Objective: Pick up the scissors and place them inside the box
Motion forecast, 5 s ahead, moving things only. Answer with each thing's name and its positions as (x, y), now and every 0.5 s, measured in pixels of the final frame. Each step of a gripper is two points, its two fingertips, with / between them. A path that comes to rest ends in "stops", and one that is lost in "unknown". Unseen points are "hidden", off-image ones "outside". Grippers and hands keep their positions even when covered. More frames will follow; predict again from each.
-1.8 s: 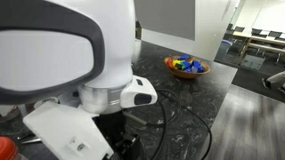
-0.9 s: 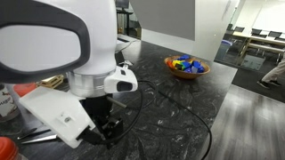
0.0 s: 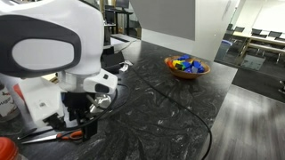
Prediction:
orange-handled scissors: (57, 135) (57, 135) (57, 135) (57, 135) (57, 135) (57, 135) (57, 135) (59, 135) (61, 136) (61, 137) (64, 138)
black robot gripper: (88, 140)/(81, 124) (83, 142)/(79, 123) (72, 142)/(74, 122) (64, 141)/(69, 121) (64, 142)/(70, 123) (64, 146)/(71, 126) (63, 150)/(71, 129) (66, 153)/(73, 131) (68, 156)/(74, 134) (66, 158)/(73, 136) (64, 158)/(71, 139)

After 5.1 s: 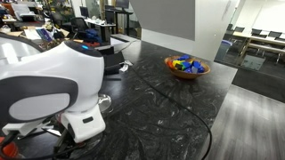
orange-handled scissors: (65, 139) (64, 140) (64, 140) (63, 141) (64, 141) (66, 139) (71, 134) (76, 126) (94, 98) (98, 70) (101, 66)
black robot gripper: (63, 158)/(70, 140) (63, 158)/(69, 143) (62, 158)/(67, 146) (63, 157)/(66, 150) (65, 156)/(67, 152) (69, 154)/(71, 150) (76, 149)/(78, 144) (84, 140)/(86, 134) (96, 107)/(98, 102) (100, 68)/(102, 64) (104, 53)/(106, 50)

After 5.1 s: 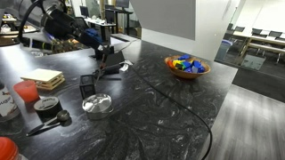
orange-handled scissors: (102, 66) (102, 65) (100, 52) (92, 49) (87, 51) (89, 56) (90, 61) (88, 65) (91, 70) (91, 70) (88, 69)
black robot gripper: (105, 52)/(107, 48) (105, 50)/(107, 47) (102, 34)/(103, 31) (93, 31)/(95, 28) (88, 35)/(90, 32) (90, 40)/(92, 38) (90, 45)/(92, 43) (90, 50)/(92, 47) (94, 54)/(95, 52) (93, 55)/(95, 51) (88, 54)/(90, 48)

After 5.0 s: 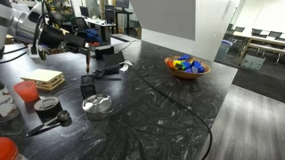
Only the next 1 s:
orange-handled scissors: (88, 69) (87, 75) (86, 80)
black robot gripper: (88, 54)/(90, 48) (87, 61)/(88, 55) (85, 68)/(86, 63)

